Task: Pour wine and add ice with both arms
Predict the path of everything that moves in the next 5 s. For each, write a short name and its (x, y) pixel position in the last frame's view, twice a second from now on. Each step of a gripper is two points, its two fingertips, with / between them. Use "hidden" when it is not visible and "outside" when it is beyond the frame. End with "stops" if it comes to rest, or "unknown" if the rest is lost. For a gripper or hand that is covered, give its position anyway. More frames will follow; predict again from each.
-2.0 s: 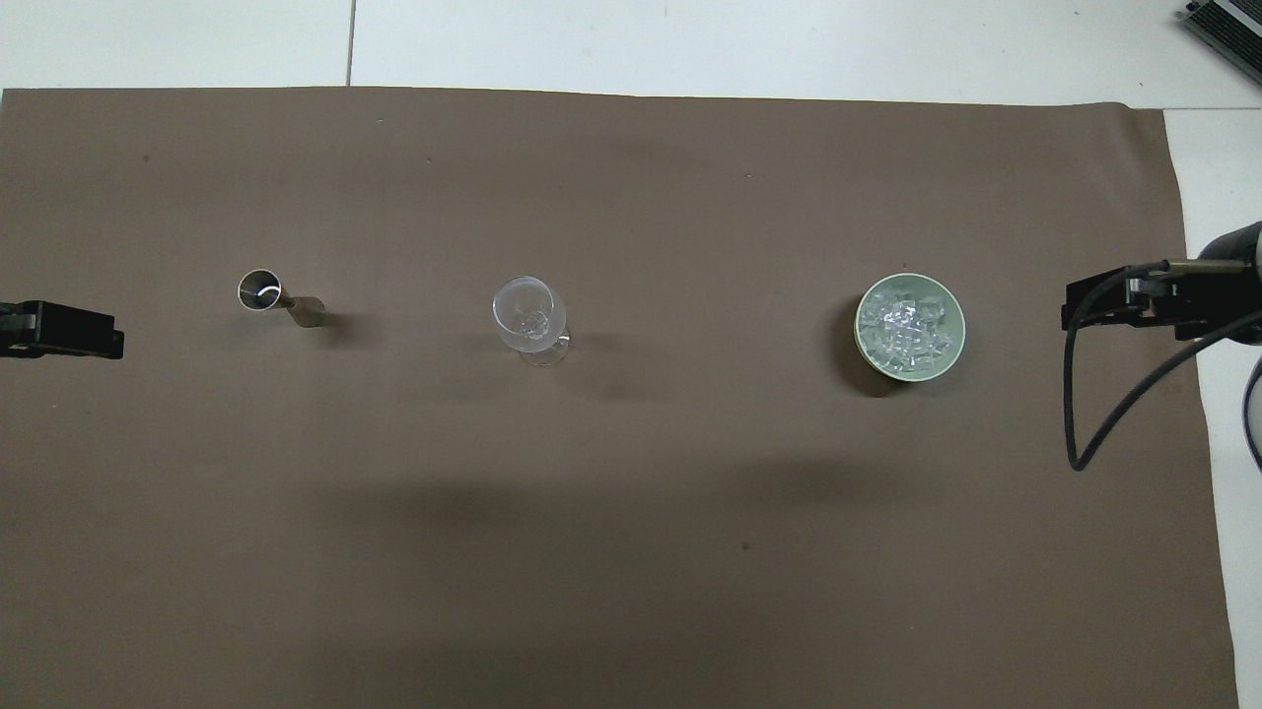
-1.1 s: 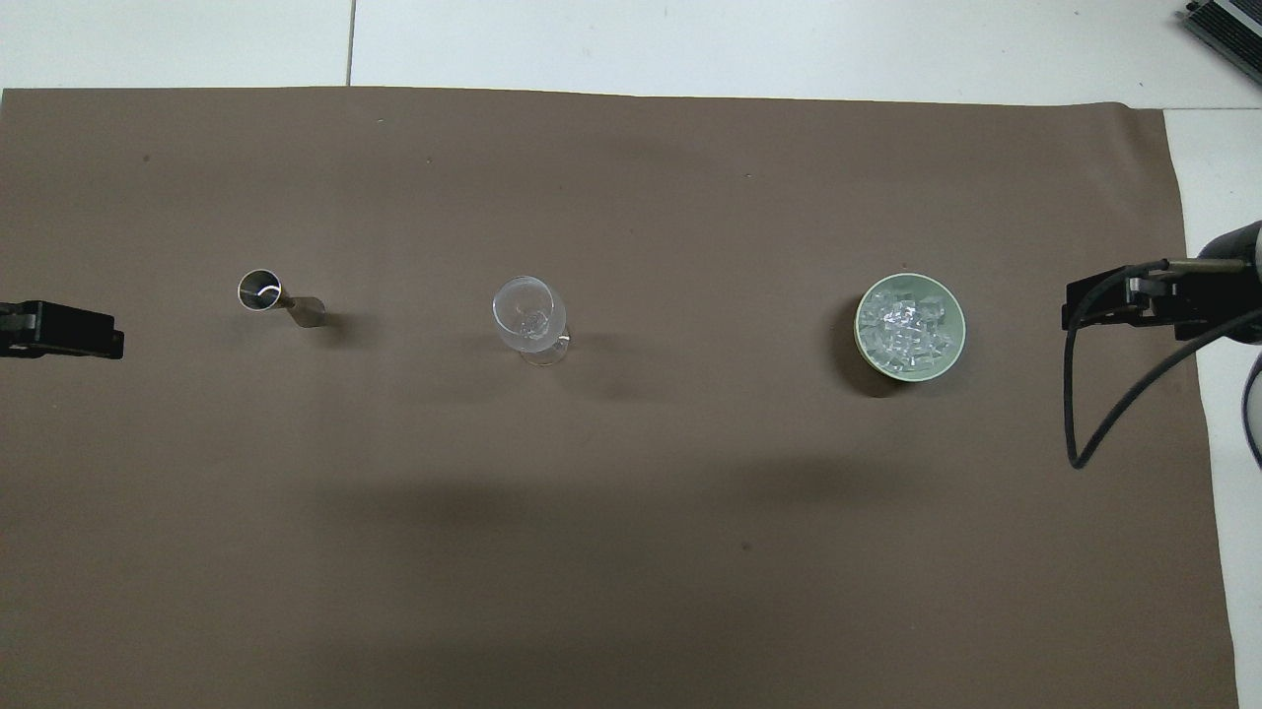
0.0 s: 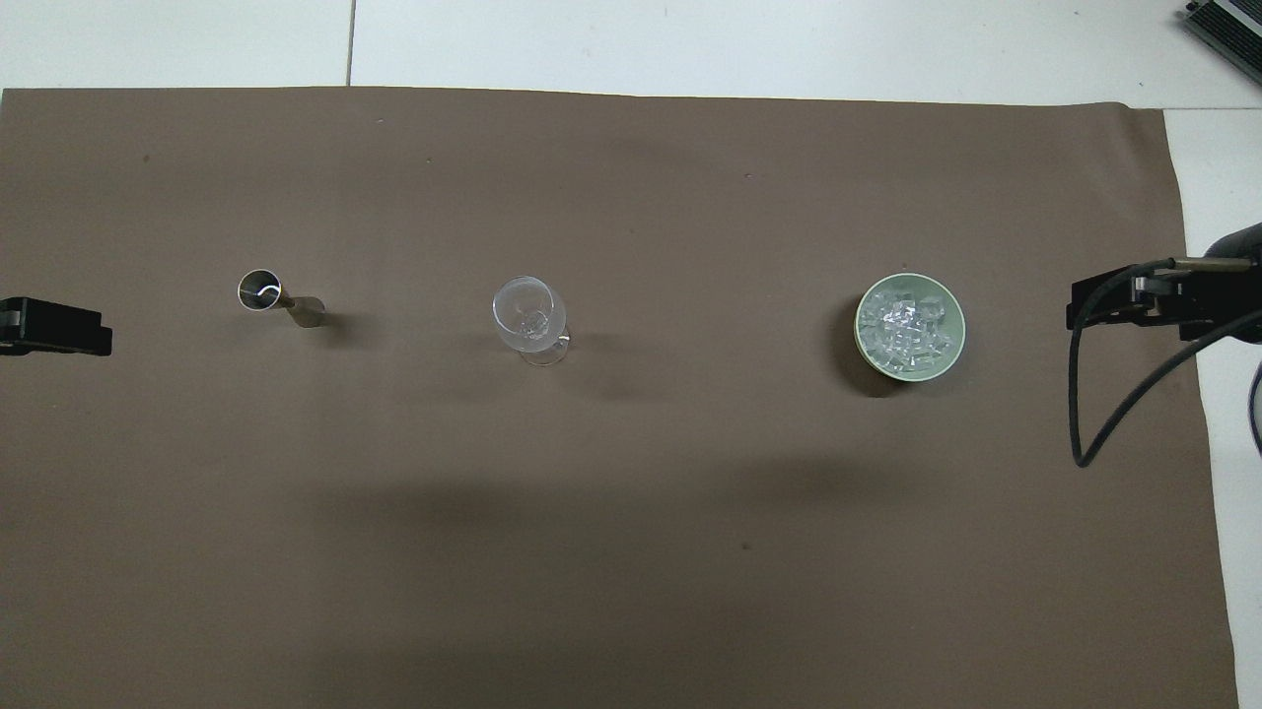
robot's left gripper: (100, 340)/outside (88, 343)/outside (72, 353)/outside (112, 348)/outside (144, 319)/(39, 324) (131, 296)/(27, 285) (138, 289)/(36, 279) (145, 284)/(53, 266) (122, 296)/(63, 260) (145, 296)/(125, 246) (203, 312)/(200, 257)

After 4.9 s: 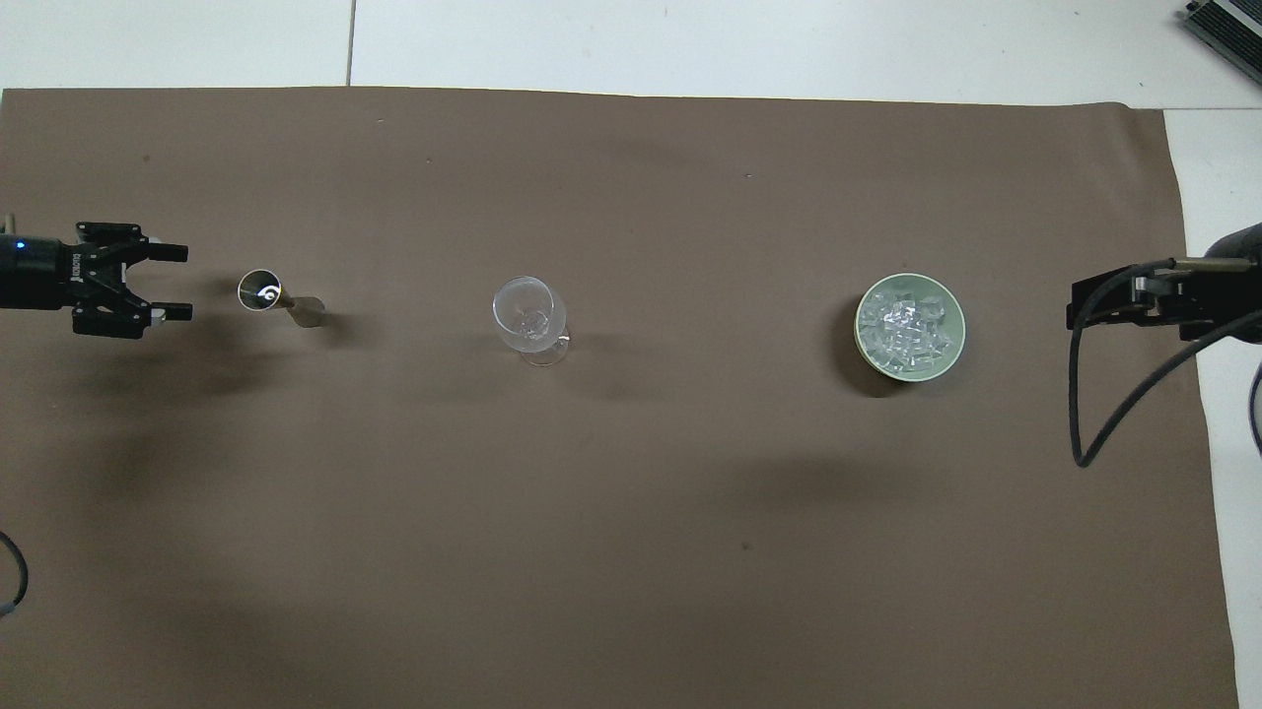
metal jigger: (280, 299) (280, 299) (280, 299) (280, 299) (280, 299) (281, 295) (285, 292) (336, 267) (376, 257) (398, 263) (411, 263)
robot's left gripper: (189, 308)/(185, 255) (253, 317)/(254, 256) (273, 327)/(274, 262) (287, 324)/(287, 264) (297, 314)/(297, 279) (298, 305)/(298, 288) (303, 305)/(304, 289) (355, 277)/(357, 259) (392, 264)/(394, 246) (416, 277)/(418, 259) (436, 281)/(438, 262)

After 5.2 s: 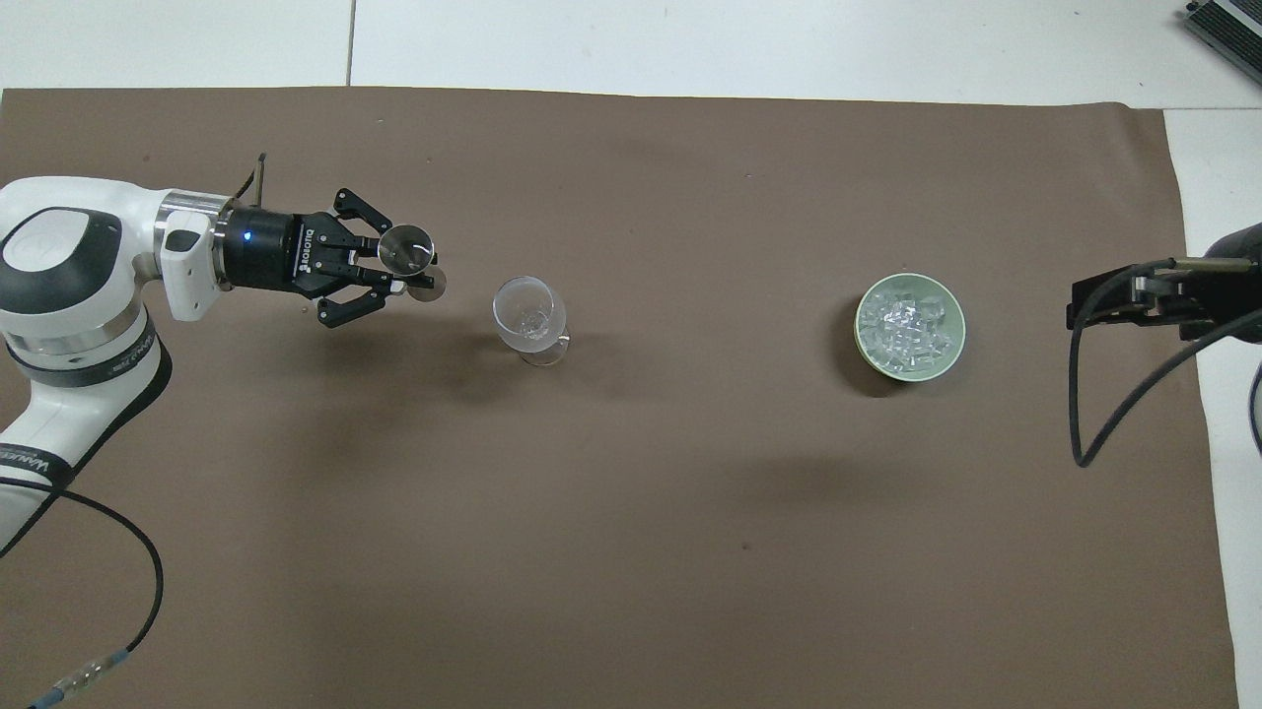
metal jigger: (414, 262) (443, 272) (449, 273) (447, 270) (448, 276) (447, 279) (457, 278) (460, 280) (461, 285) (464, 290) (472, 293)
robot's left gripper: (431, 278)/(434, 259) (460, 287)/(462, 268) (464, 291)/(466, 272) (462, 285)/(463, 266) (460, 292)/(461, 273) (451, 297)/(452, 279) (457, 294)/(457, 275) (457, 295)/(457, 277) (470, 307)/(470, 289) stops

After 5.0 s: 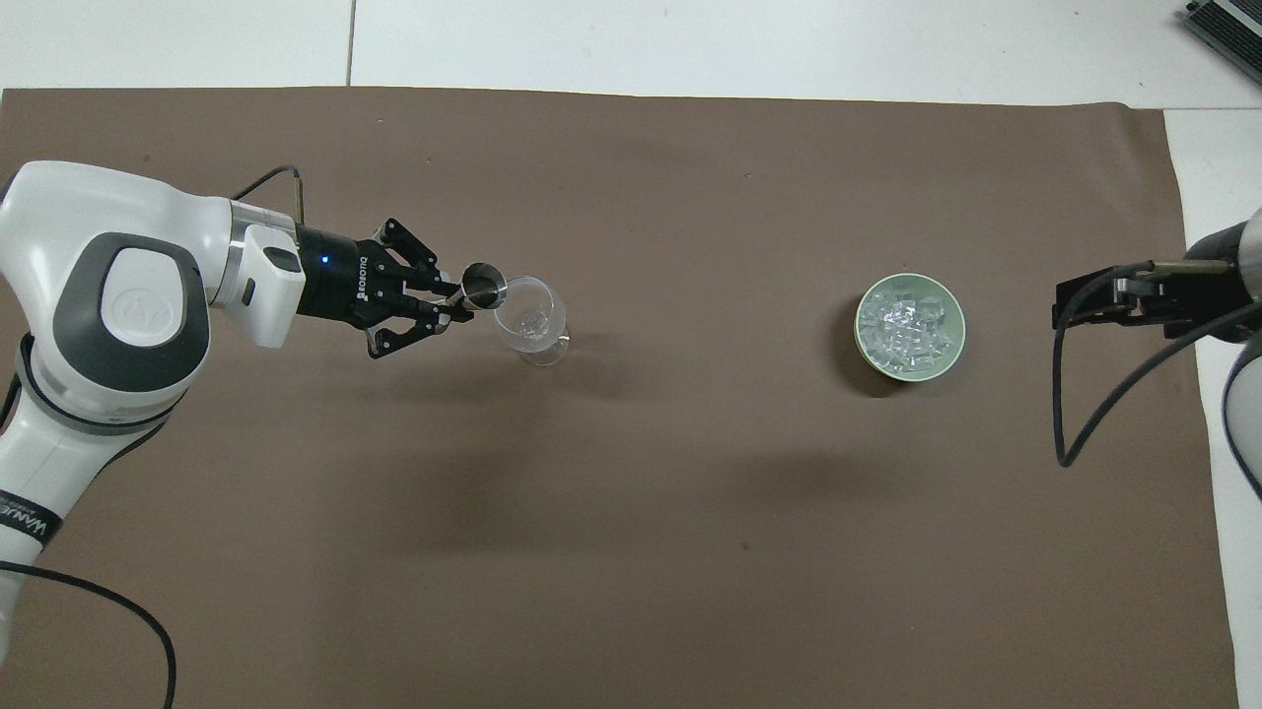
robot's left gripper: (467, 311)/(467, 293) (470, 313)/(470, 294) (466, 309)/(465, 291) (468, 312)/(467, 294) (463, 307)/(462, 288) (462, 309)/(460, 291) (463, 307)/(462, 288) (453, 302)/(452, 282) (448, 301)/(447, 281) stops

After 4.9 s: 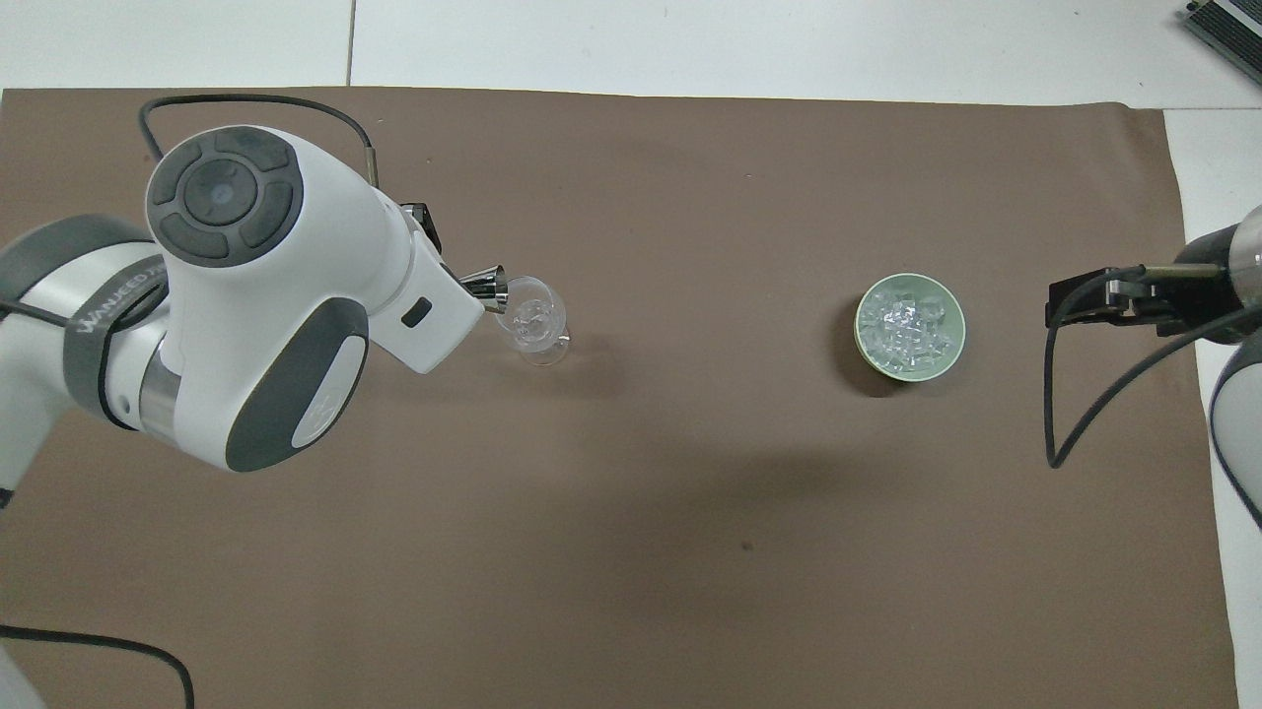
metal jigger: (469, 293) (473, 293) (473, 286) (427, 262) (350, 244) (283, 239) (201, 270) (135, 303) (129, 329) (133, 332) (146, 329)
robot's left gripper: (442, 302)/(441, 283) (445, 301)/(444, 281) (446, 295)/(445, 275) (401, 277)/(399, 258) (329, 261)/(329, 242) (288, 259)/(287, 241) (199, 276)/(199, 260) (158, 316)/(157, 300) (153, 340)/(152, 325) (160, 341)/(159, 326) (173, 338)/(173, 323)
robot's right gripper: (1157, 321)/(1054, 314) (1157, 321)/(1053, 314) (1157, 321)/(1053, 313) (1157, 320)/(1054, 312) (1160, 323)/(1057, 314) (1102, 300)/(1008, 294) (1037, 283)/(955, 278) (969, 304)/(900, 301) (940, 317)/(883, 308) (926, 328)/(876, 316) (921, 327)/(875, 316)

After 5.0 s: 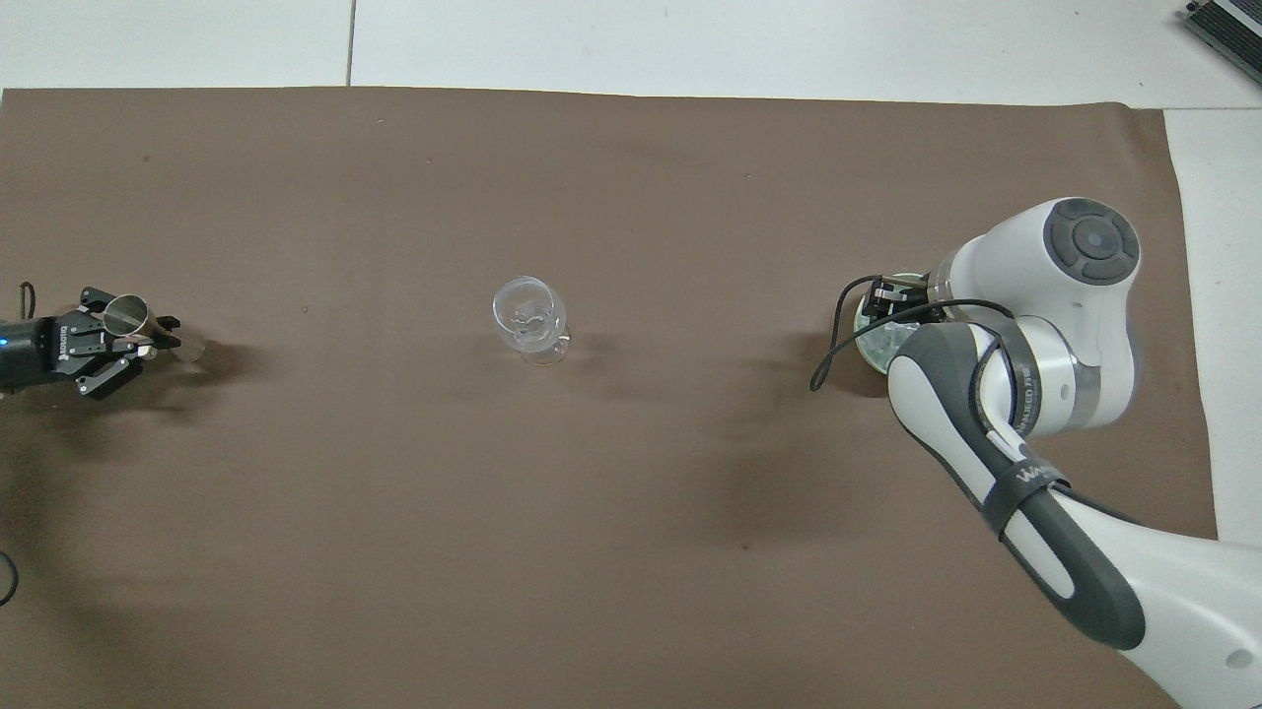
metal jigger: (146, 329) (154, 327) (165, 327) (177, 329) (182, 336) stops
robot's left gripper: (173, 338)/(173, 323) (180, 337)/(180, 322) (192, 337)/(192, 321) (200, 339)/(200, 323) (199, 347)/(199, 316) (161, 363)/(162, 294) (83, 355)/(85, 277) (61, 329)/(71, 243) (166, 285)/(155, 208) (208, 240)/(150, 180) (183, 223)/(112, 161)
robot's right gripper: (921, 328)/(875, 316) (923, 327)/(880, 315) (908, 324)/(891, 319) (913, 314)/(896, 308) (943, 296)/(924, 289) (983, 299)/(962, 292) (1016, 315)/(993, 306) (953, 299)/(931, 288) (864, 284)/(845, 269) (715, 285)/(697, 267) (583, 280)/(567, 262)

